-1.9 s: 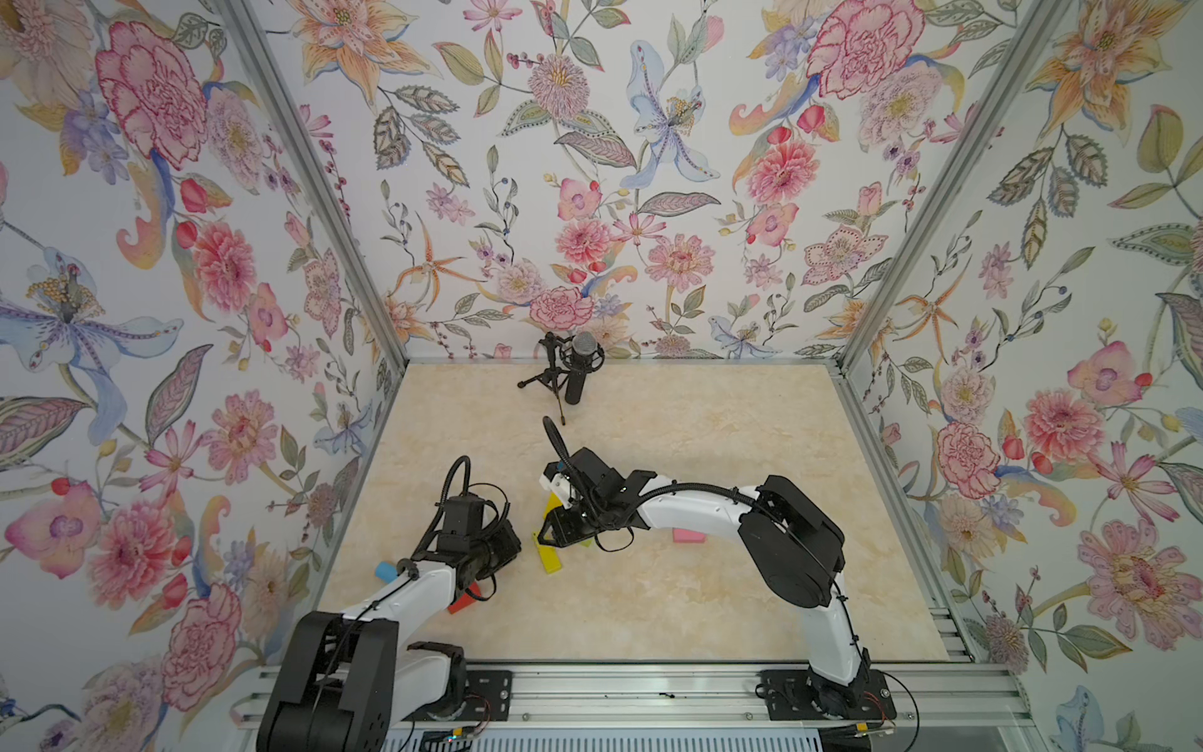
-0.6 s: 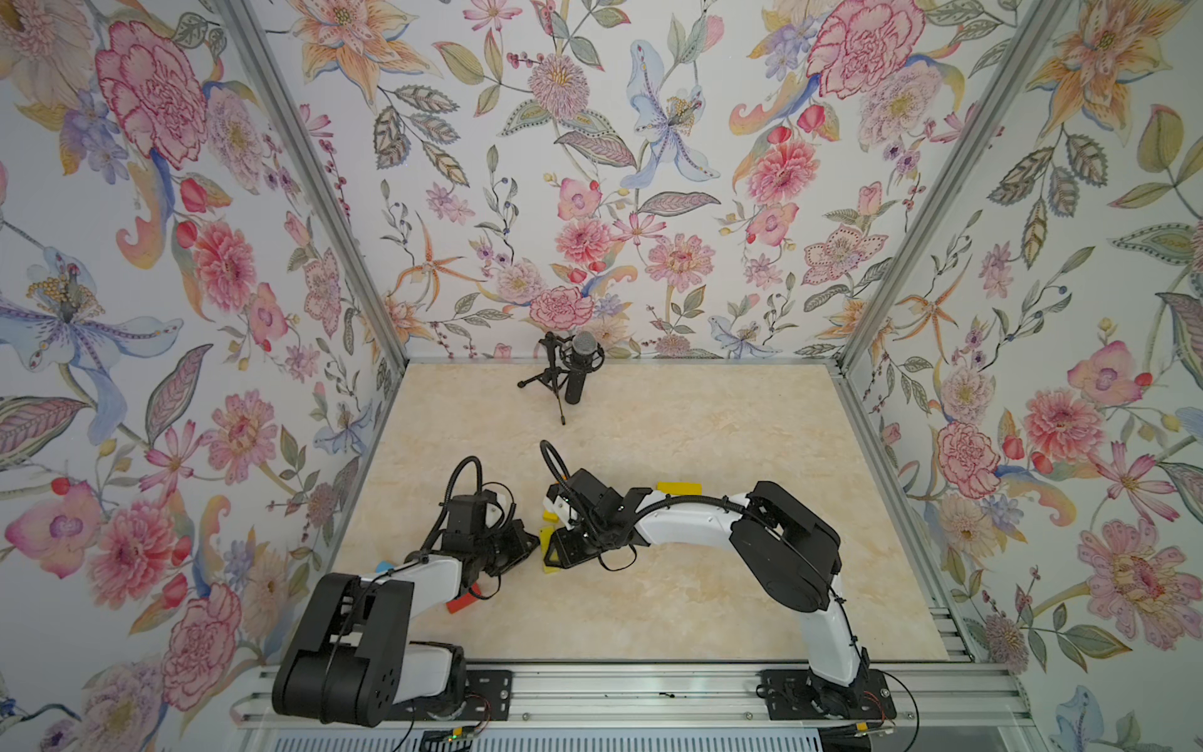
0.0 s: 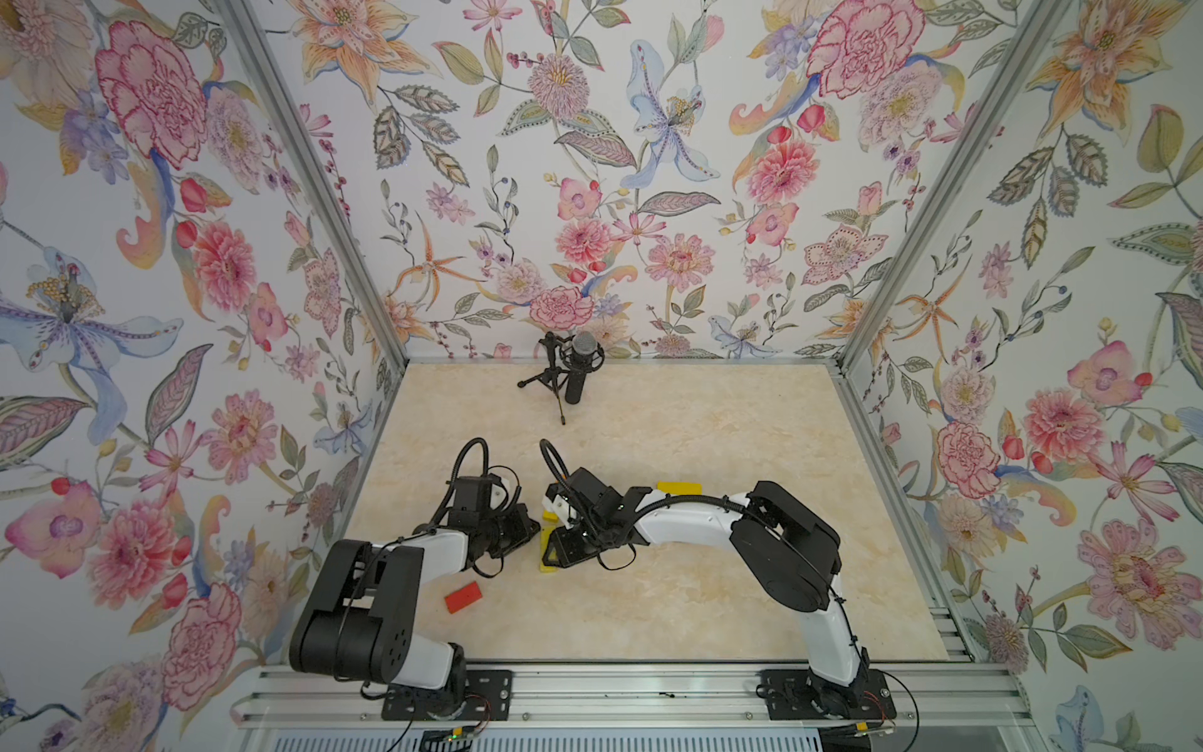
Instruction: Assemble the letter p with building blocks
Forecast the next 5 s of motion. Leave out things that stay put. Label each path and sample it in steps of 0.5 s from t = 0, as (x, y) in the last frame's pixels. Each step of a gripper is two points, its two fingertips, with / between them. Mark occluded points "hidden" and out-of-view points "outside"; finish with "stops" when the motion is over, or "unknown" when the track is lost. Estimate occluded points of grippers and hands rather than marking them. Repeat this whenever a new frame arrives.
robot's left gripper: (539, 527)/(539, 527) (528, 531)/(528, 531) (528, 542)/(529, 541) (532, 540)/(532, 540) (517, 519)/(518, 519) (536, 563)/(536, 563) (539, 576)/(540, 576) stops
robot's right gripper: (544, 562)/(557, 557) (545, 562)/(558, 557) (539, 560)/(552, 556) (541, 557)/(554, 553) (564, 529)/(577, 525) (594, 532)/(608, 529) (591, 541)/(605, 538) (586, 550)/(600, 548) (581, 546)/(594, 543) (579, 541)/(592, 539) (588, 538)/(601, 536)

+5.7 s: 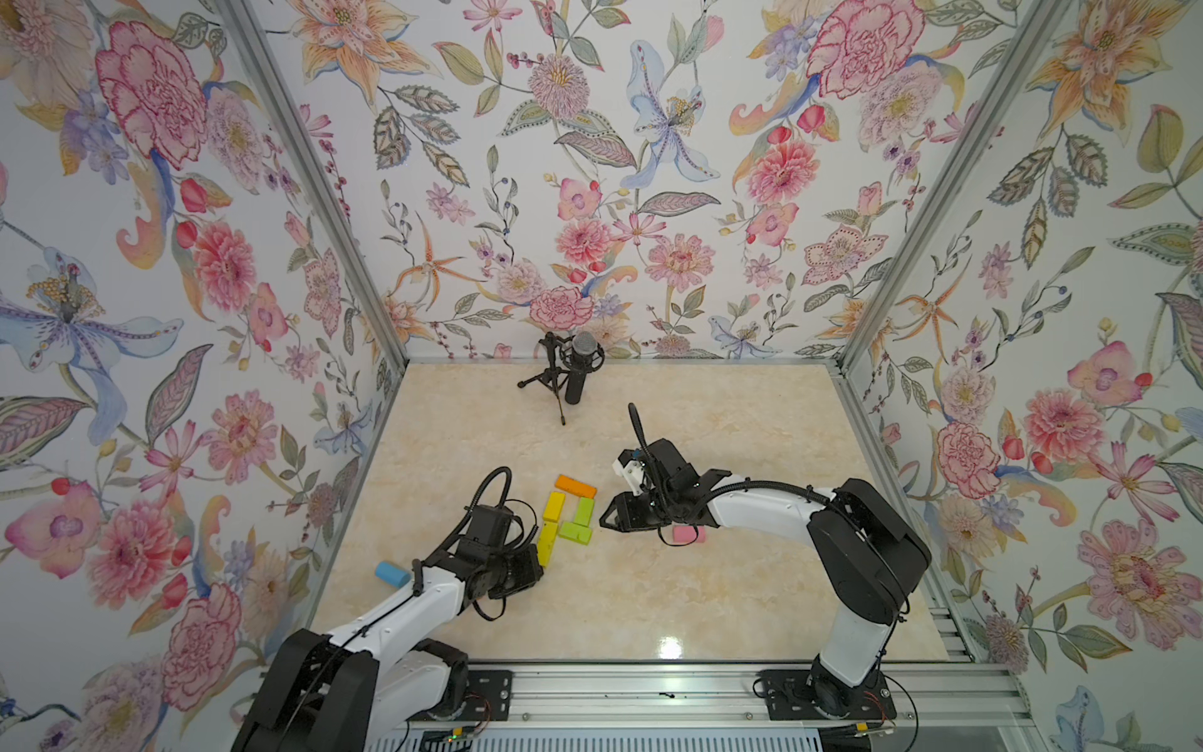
robot's left gripper: (542, 572)/(542, 572) (541, 570)/(541, 570) (536, 539)/(536, 539) (523, 492)/(523, 492) (526, 481)/(526, 481) (525, 481)/(526, 480) (525, 483)/(525, 482) (537, 461)/(537, 461) (566, 452)/(566, 452) (576, 455)/(577, 455) (576, 462)/(577, 462)
robot's right gripper: (601, 522)/(615, 522) (601, 524)/(615, 524) (584, 464)/(597, 463) (576, 470)/(590, 469) (561, 465)/(574, 464) (554, 468)/(567, 468) (558, 472)/(572, 471) (573, 439)/(587, 436) (622, 446)/(638, 444) (647, 452)/(663, 452) (649, 453)/(665, 453)

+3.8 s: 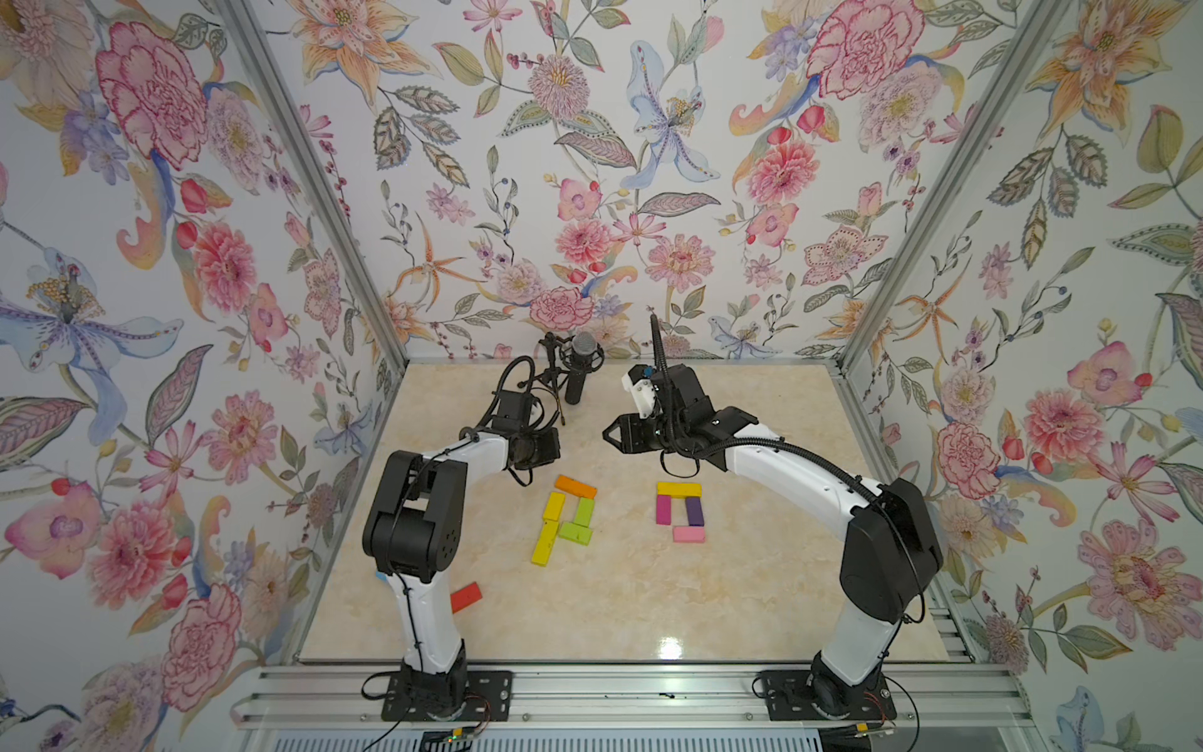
robot's left gripper: (559, 451)/(559, 450) (574, 449)/(574, 449) (577, 457)/(577, 457) (576, 469)/(577, 469) (573, 474)/(573, 474) (572, 475)/(573, 475) (564, 459)/(564, 459) (537, 477)/(537, 477) (523, 473)/(524, 473) stops
robot's right gripper: (605, 434)/(620, 432) (646, 449)/(662, 449) (649, 452)/(665, 452) (649, 457)/(665, 457) (650, 461)/(666, 461) (648, 463)/(664, 463) (633, 479)/(648, 479) (595, 528)/(611, 526) (578, 544)/(595, 541) stops

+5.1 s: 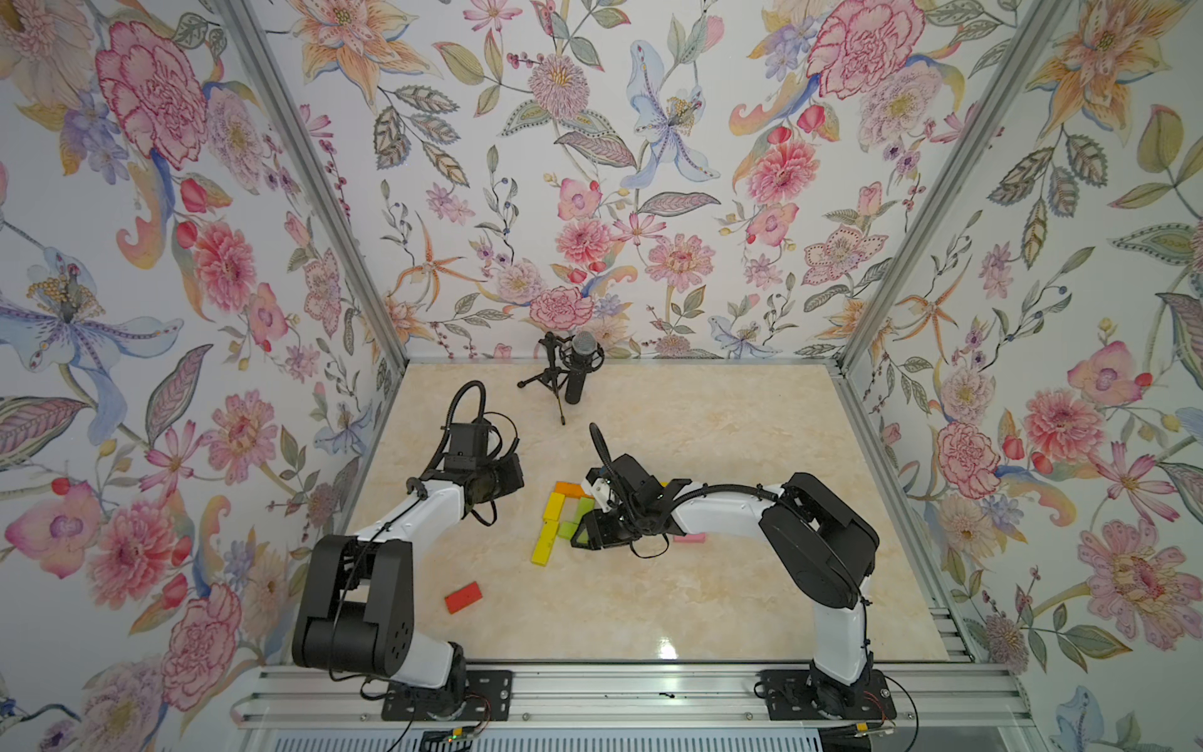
robot's left gripper: (519, 475)/(519, 475) (518, 476)/(518, 476) (517, 477)/(517, 477) (522, 474)/(522, 474) (528, 474)/(531, 473) (482, 494)/(488, 491) (467, 569)/(477, 566) (461, 583)/(502, 564) (452, 627)/(495, 604) (457, 603)/(492, 572) (440, 590)/(481, 569)
robot's right gripper: (573, 543)/(590, 540) (570, 538)/(587, 536) (569, 538)/(586, 536) (586, 513)/(604, 512) (600, 509)/(622, 504) (555, 541)/(575, 525) (563, 547)/(585, 525) (596, 535)/(622, 512) (625, 518)/(652, 499) stops

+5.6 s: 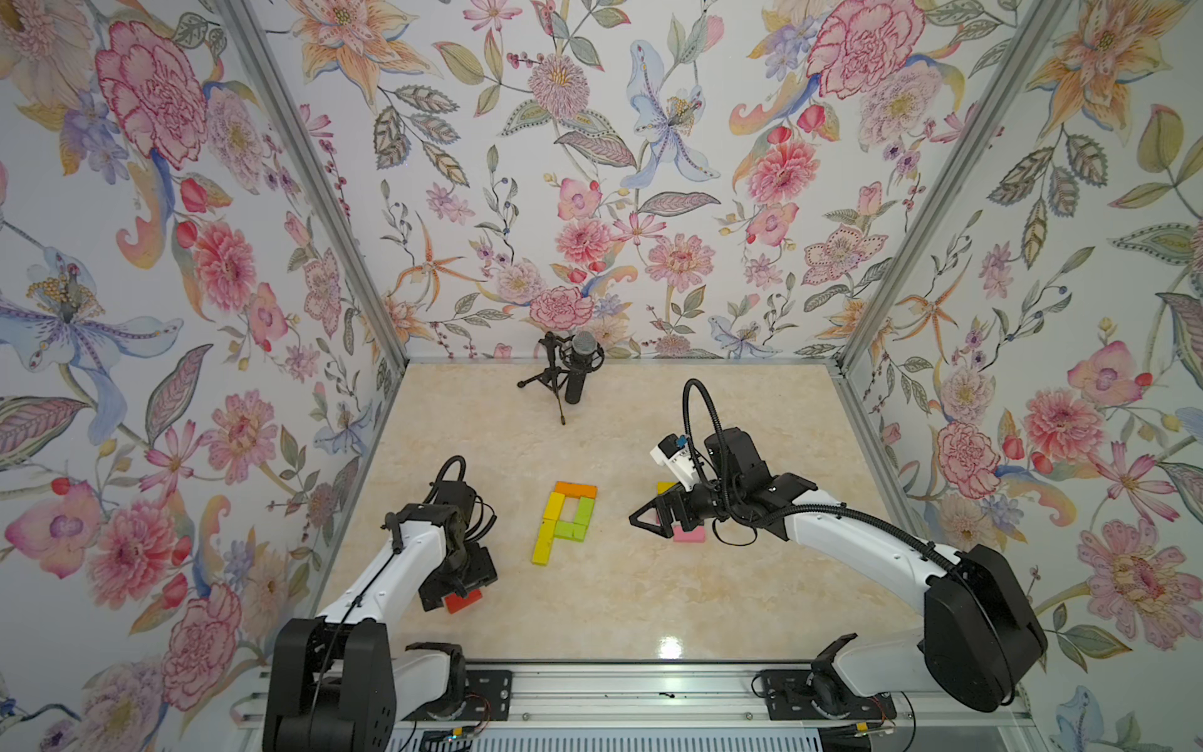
red block: (462, 598) (462, 598) (464, 598) (488, 594) hidden hidden (647, 543) stops
robot's left gripper: (444, 603)/(485, 584) (449, 610)/(487, 590) (454, 608)/(488, 589) (472, 606)/(503, 592) (556, 571)/(587, 567) (610, 558)/(640, 556) (634, 547)/(665, 546) (624, 529)/(659, 530) (614, 504)/(631, 506) (621, 519)/(623, 519) (634, 522)/(634, 522)
robot's right gripper: (632, 519)/(657, 502) (635, 520)/(659, 504) (638, 517)/(663, 501) (639, 519)/(663, 503) (646, 509)/(672, 495) (697, 470)/(729, 469) (708, 472)/(740, 475) (698, 492)/(732, 494) (683, 545)/(684, 545) (666, 556)/(666, 556) (659, 564)/(660, 564)

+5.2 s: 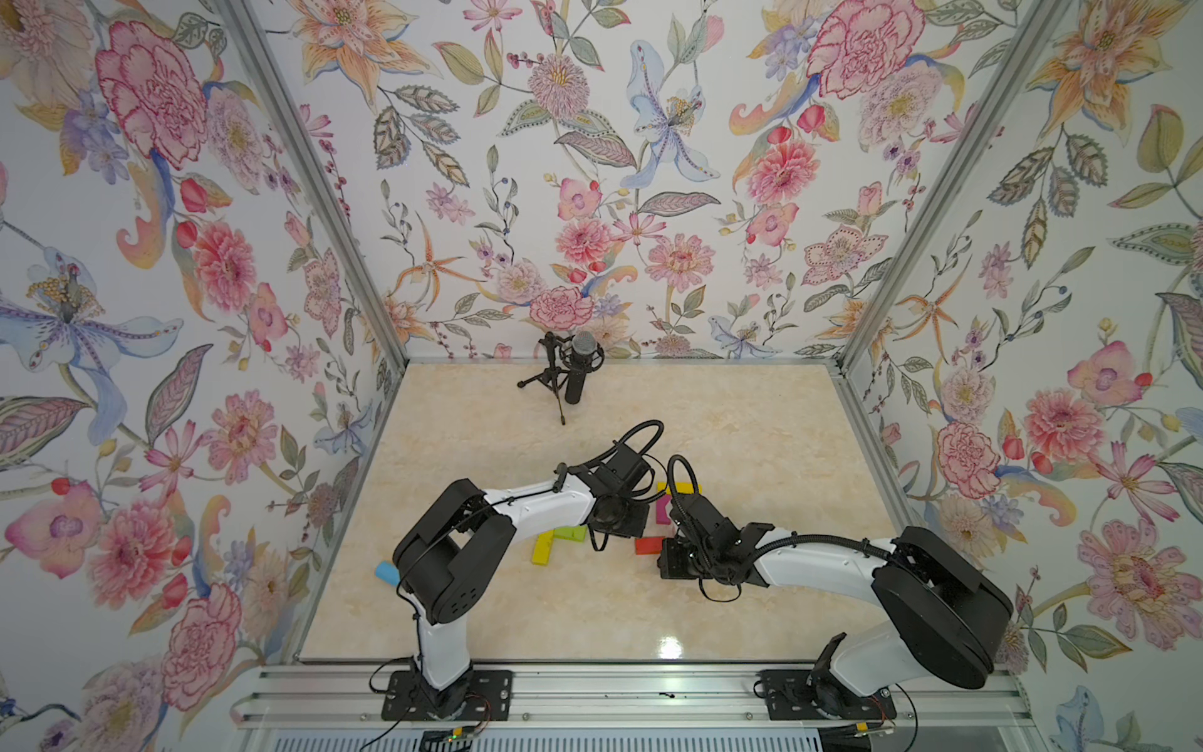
robot's left gripper: (636, 529)/(636, 529) (639, 547)/(639, 547) (642, 556)/(642, 556) (638, 532)/(638, 532) (646, 542)/(647, 542) (656, 540)/(657, 540) (654, 539)/(655, 539) (645, 524)/(646, 524) (651, 521)/(652, 521) stops
robot's right gripper: (659, 563)/(660, 563) (662, 555)/(663, 555) (664, 555)/(665, 555) (707, 522)/(708, 523) (730, 521)/(731, 522) (731, 533)/(733, 533) (730, 537)/(731, 537) (719, 542)/(720, 542) (712, 538)/(713, 538) stops

